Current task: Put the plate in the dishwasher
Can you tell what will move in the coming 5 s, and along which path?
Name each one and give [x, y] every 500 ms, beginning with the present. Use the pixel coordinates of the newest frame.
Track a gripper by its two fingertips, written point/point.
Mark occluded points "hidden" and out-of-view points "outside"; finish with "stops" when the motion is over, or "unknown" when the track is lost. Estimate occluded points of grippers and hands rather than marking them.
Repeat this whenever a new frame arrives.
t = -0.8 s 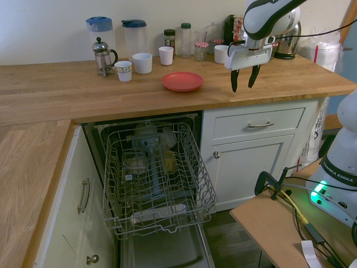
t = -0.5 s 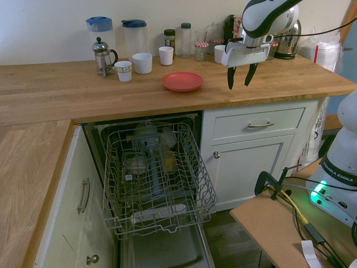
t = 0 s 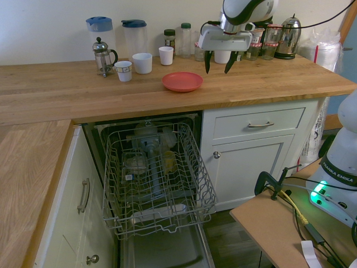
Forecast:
red plate: [182, 82] [182, 82] [182, 82] [182, 82] [182, 81] [183, 79] [188, 74] [183, 70] [184, 78] [164, 101] [151, 126]
robot gripper: [208, 74]/[225, 73] [194, 76]/[212, 77] [194, 79]/[208, 80] [195, 81]/[205, 82] [196, 83]/[202, 84] [200, 77]/[202, 77] [205, 62]/[206, 62] [195, 49]/[197, 48] [189, 55]/[190, 53] [164, 83]/[164, 81] [150, 114]/[150, 112]

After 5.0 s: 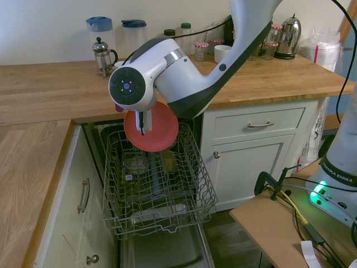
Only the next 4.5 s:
red plate: [151, 126] [151, 135] [156, 145] [159, 156] [157, 159] [149, 171] [147, 177] [148, 180] [147, 182] [146, 183]
robot gripper: [150, 114]/[150, 112] [150, 126]/[150, 124] [155, 139]/[155, 137] [158, 151]/[158, 149] [157, 154]/[157, 152] [151, 167]/[151, 164] [150, 173]/[150, 170] [151, 179]/[150, 169] [151, 180]/[148, 162] [149, 176]/[147, 159]

